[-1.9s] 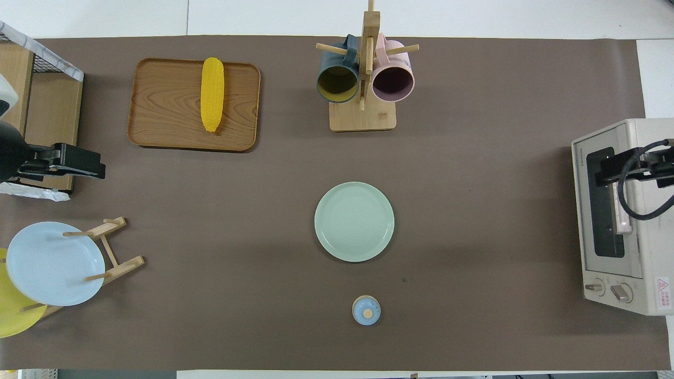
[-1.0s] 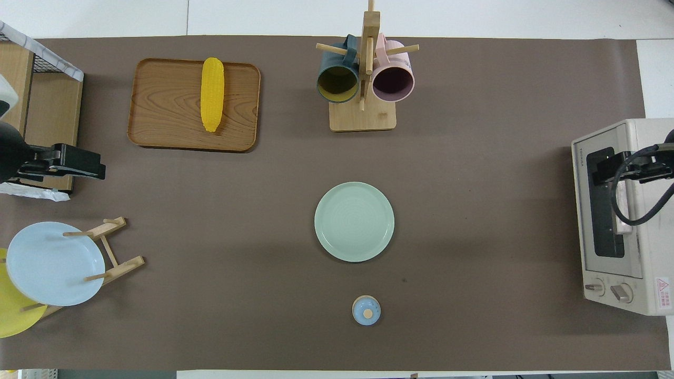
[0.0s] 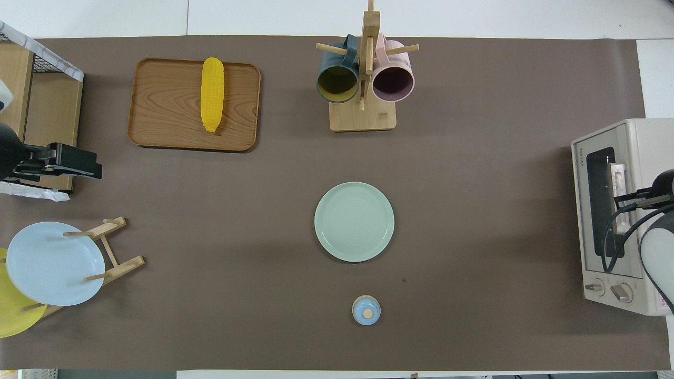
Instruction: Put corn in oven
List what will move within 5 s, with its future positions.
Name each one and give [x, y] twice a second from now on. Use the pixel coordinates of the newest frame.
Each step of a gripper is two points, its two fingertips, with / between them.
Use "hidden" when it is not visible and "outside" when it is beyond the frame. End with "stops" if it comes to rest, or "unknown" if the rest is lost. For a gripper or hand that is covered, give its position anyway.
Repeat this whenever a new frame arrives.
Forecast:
toaster oven door with glass window: [606, 201] [606, 201] [605, 201] [602, 201] [591, 201] [580, 202] [568, 204] [556, 205] [549, 205] stops
robot's left gripper: [94, 170]/[35, 173] [94, 170]/[35, 173] [91, 170]/[31, 173] [87, 171]/[27, 174] [78, 172]/[16, 176] [73, 174]/[9, 177] [66, 176]/[0, 179] [62, 182]/outside [66, 185]/[1, 188] [124, 147]/[71, 149] [194, 123]/[151, 122]
robot's right gripper: [626, 201]/[626, 201] [623, 202]/[622, 202] [619, 203]/[619, 203] [611, 203]/[610, 203] [589, 203]/[588, 203] [565, 203]/[564, 203] [543, 201]/[543, 202] [520, 201]/[519, 201] [507, 202]/[507, 202] [503, 201]/[502, 201] [502, 196]/[502, 196]

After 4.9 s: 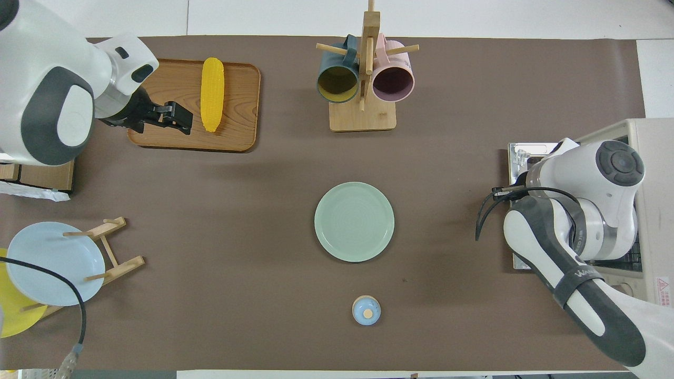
yellow corn cob: [213, 95] [213, 95] [213, 95] [213, 95] [213, 95] [210, 95] [218, 113] [271, 172] [338, 222] [354, 228] [357, 228]
robot's left gripper: [184, 127]/[140, 126] [217, 104]/[178, 102] [219, 90]/[182, 89] [221, 86]/[185, 86] [223, 83]/[188, 83] [223, 85]/[203, 84] [218, 86]/[195, 87] [292, 170]/[266, 173] [349, 207]/[326, 209] [366, 217]/[344, 217] [368, 216]/[342, 216]
robot's right gripper: [502, 198]/[501, 198] [499, 191]/[498, 191] [529, 189]/[527, 189] [609, 191]/[563, 193] [634, 193]/[576, 197] stops

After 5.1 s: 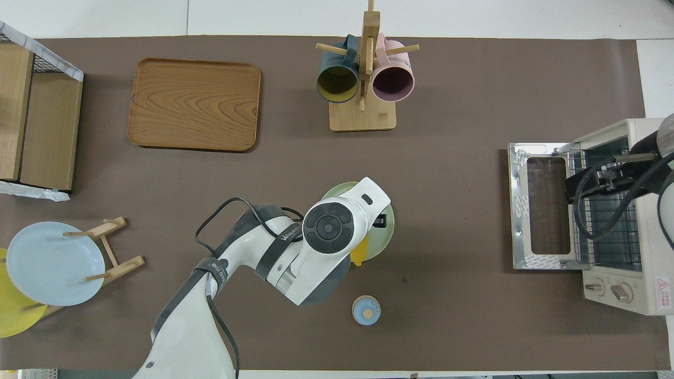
robot's left gripper: [372, 216]/[339, 216] [362, 201]/[322, 203] [291, 179]/[245, 181] [161, 171]/[108, 172] [122, 179]/[65, 178] [114, 191]/[55, 189] [116, 177]/[58, 176] [119, 173]/[61, 172] stops
robot's right gripper: [629, 193]/[571, 197] [627, 192]/[570, 197] [612, 191]/[555, 197] [517, 195]/[459, 200] [369, 198]/[319, 200] [327, 205]/[290, 207] [324, 220]/[314, 221] [326, 224]/[316, 225] [324, 230]/[314, 231] [319, 234]/[318, 234] [322, 237]/[321, 237]

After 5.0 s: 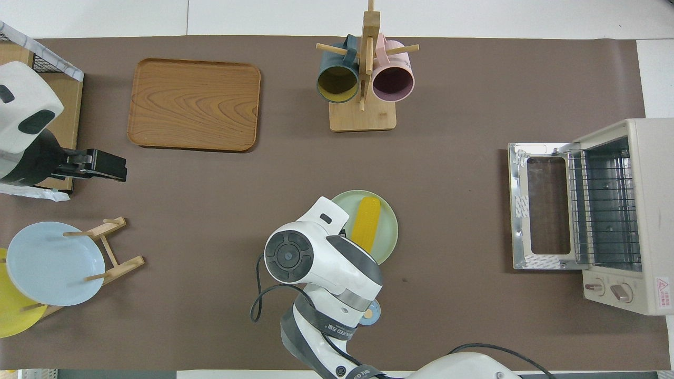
yellow corn cob: [362, 234] [383, 226] [422, 207] [448, 202] [494, 197] hidden hidden hidden hidden hidden hidden
light green plate: [358, 230] [377, 223] [414, 205] [440, 200] [489, 197] [586, 193] hidden hidden hidden hidden hidden
robot's right gripper: [323, 236]/[322, 237] [339, 232]/[338, 233] [371, 209]/[369, 210] [409, 208]/[408, 209] [470, 197]/[468, 197] [524, 195]/[522, 195] [550, 204]/[548, 205] [571, 205]/[569, 205] [579, 205]/[560, 208] [577, 200]/[556, 203] [537, 196]/[531, 197]

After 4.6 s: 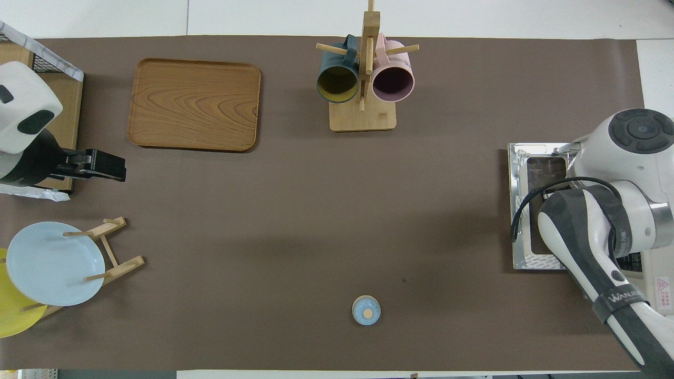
yellow corn cob: hidden hidden [603, 201] [603, 201] [603, 201] [608, 200] [617, 199] hidden hidden hidden hidden
light green plate: hidden hidden [603, 203] [603, 203] [603, 203] [608, 203] [617, 202] hidden [642, 200] stops
toaster oven door with glass window: [547, 206] [547, 206] [547, 206] [547, 206] [547, 206] [550, 206] [563, 204] [589, 201] [606, 201] stops
robot's right gripper: [573, 196]/[553, 199] [517, 202]/[517, 202] [492, 225]/[492, 225] [496, 238]/[495, 238] [507, 239]/[507, 239] [510, 239]/[510, 239] [535, 228]/[534, 228] [594, 215]/[593, 215] [627, 215]/[627, 215] [631, 213]/[630, 214] [635, 205]/[635, 205]

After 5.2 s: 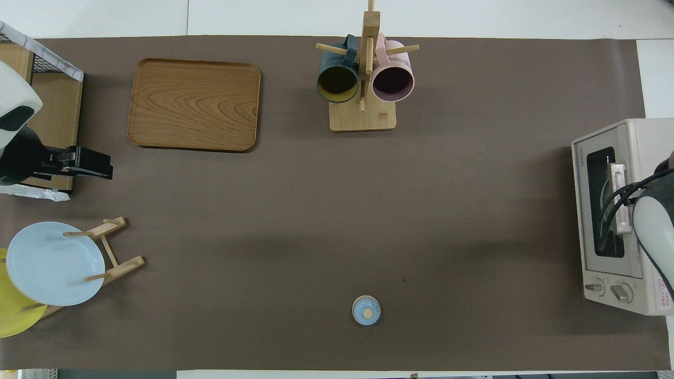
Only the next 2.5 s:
robot's right gripper: [640, 202]/[640, 203] [658, 202]/[650, 203] outside/[646, 204] [669, 197]/[607, 205] [672, 192]/[610, 197] [673, 184]/[612, 188]

